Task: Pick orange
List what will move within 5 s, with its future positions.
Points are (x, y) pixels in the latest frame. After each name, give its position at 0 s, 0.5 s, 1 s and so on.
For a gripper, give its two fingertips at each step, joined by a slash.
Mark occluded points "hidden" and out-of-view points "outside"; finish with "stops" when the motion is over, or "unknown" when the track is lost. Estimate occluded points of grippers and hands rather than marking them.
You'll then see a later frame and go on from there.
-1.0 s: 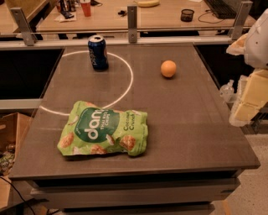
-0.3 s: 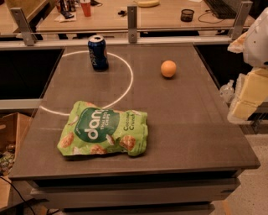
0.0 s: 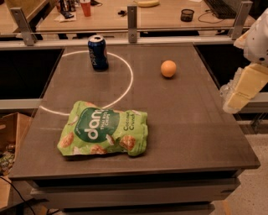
robot gripper: (229, 110)/(235, 44) (223, 96)/(242, 41) (217, 84)/(241, 39) (209, 82)/(233, 42) (204, 86)/(228, 47) (193, 91)/(218, 55) (182, 93)/(205, 58) (174, 91)/(196, 58) (167, 86)/(190, 55) (163, 85)/(184, 56) (162, 82)/(179, 58)

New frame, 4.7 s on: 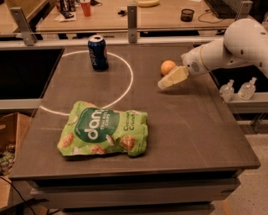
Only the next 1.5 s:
robot gripper: (161, 85)/(182, 57) (162, 81)/(178, 58) (163, 76)/(174, 60) (163, 73)/(171, 61)

